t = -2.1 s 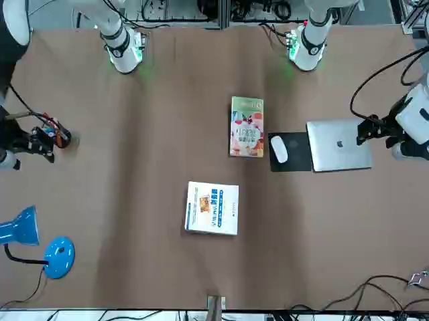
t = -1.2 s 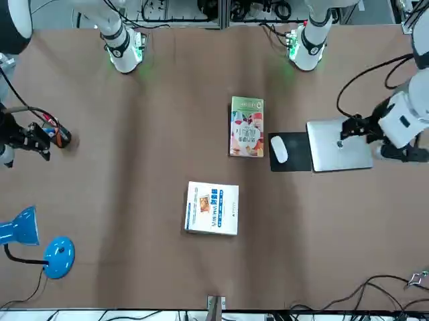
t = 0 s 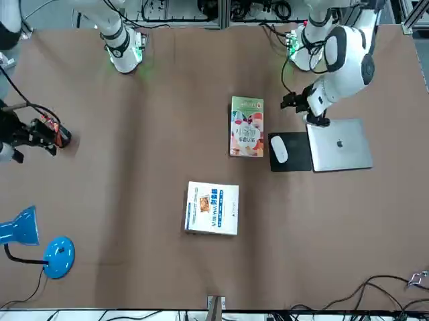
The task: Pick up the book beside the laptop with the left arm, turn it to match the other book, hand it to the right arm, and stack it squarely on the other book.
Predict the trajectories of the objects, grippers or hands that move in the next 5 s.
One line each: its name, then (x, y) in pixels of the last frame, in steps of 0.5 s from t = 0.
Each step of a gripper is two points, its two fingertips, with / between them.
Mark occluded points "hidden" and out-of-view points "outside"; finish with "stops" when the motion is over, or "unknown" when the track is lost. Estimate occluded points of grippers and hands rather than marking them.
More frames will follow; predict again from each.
colorful green and pink book: (247, 127) (247, 127) (247, 127) (247, 127) (247, 127) (247, 127) (246, 128) (245, 132) (248, 137) (253, 141) (262, 158)
left gripper: (55, 151)/(54, 155) (49, 150)/(48, 154) (49, 150)/(48, 154) (48, 150)/(47, 154) (47, 150)/(46, 154) (47, 160)/(46, 164) (50, 171)/(48, 175) (50, 176)/(48, 180) stops
right gripper: (282, 102)/(282, 108) (269, 100)/(270, 105) (263, 102)/(265, 106) (259, 102)/(262, 107) (256, 102)/(259, 106) (254, 104)/(256, 107) (253, 105)/(255, 107) (254, 107)/(256, 109) (259, 111)/(261, 113) (267, 114)/(268, 116) (279, 130)/(280, 132)

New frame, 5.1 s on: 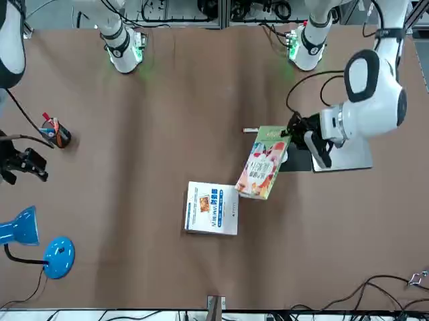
colorful green and pink book: (263, 162) (260, 188) (242, 192) (229, 187) (225, 189) (225, 200) (222, 200) (219, 198) (216, 200) (213, 204) (213, 206)
left gripper: (47, 177)/(45, 181) (47, 172)/(45, 176) (47, 171)/(45, 175) (43, 172)/(41, 176) (45, 175)/(43, 179) (46, 176)/(44, 180) (46, 177)/(44, 181) (47, 178)/(45, 182) (50, 180)/(48, 184) (59, 182)/(57, 186) (68, 183)/(66, 187)
right gripper: (282, 133)/(283, 135) (279, 163)/(281, 165) (263, 176)/(265, 178) (250, 177)/(251, 179) (245, 183)/(245, 186) (245, 196)/(246, 199) (242, 204)/(242, 206) (238, 206)/(239, 209) (235, 209)/(236, 212) (232, 213)/(233, 216) (231, 212)/(233, 217)

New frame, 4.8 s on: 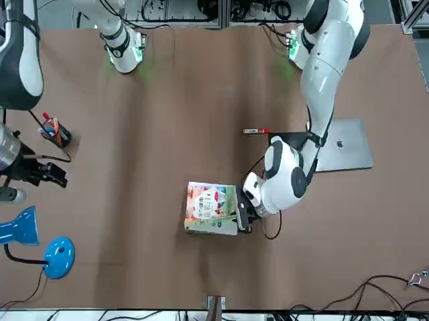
left gripper: (66, 183)/(64, 187) (72, 183)/(70, 187) (96, 180)/(94, 185) (149, 181)/(145, 187) (175, 201)/(169, 206) (199, 211)/(194, 217) (204, 214)/(198, 220) (203, 215)/(197, 221) (201, 217)/(196, 222) (200, 218)/(195, 222) (198, 217)/(194, 221)
right gripper: (231, 213)/(232, 217) (231, 210)/(235, 217) (239, 194)/(243, 206) (270, 175)/(270, 187) (298, 153)/(300, 165) (333, 141)/(334, 153) (356, 127)/(356, 137) (357, 125)/(357, 135) (353, 126)/(353, 136) (350, 127)/(350, 137) (349, 128)/(349, 138)

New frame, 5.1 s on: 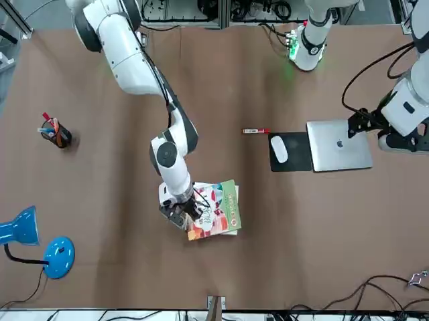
left gripper: (198, 217)/(194, 221) (198, 216)/(194, 219) (198, 215)/(195, 218) (198, 214)/(195, 216) (198, 213)/(195, 214) (196, 210)/(194, 212) (196, 210)/(194, 212) (200, 207)/(197, 209) stops

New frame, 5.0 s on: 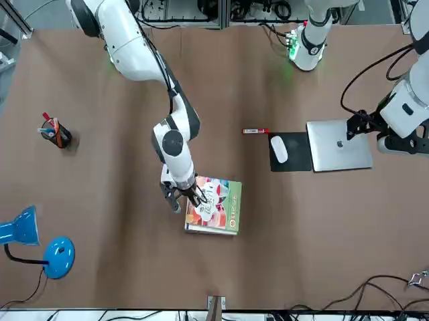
left gripper: (198, 205)/(196, 207) (199, 206)/(196, 208) (199, 207)/(196, 209) (197, 209)/(194, 211) (196, 210)/(193, 212) (196, 210)/(193, 212) (197, 208)/(191, 211) (189, 201)/(183, 207) (152, 187)/(148, 195) (82, 154)/(82, 165) (47, 112)/(48, 124)

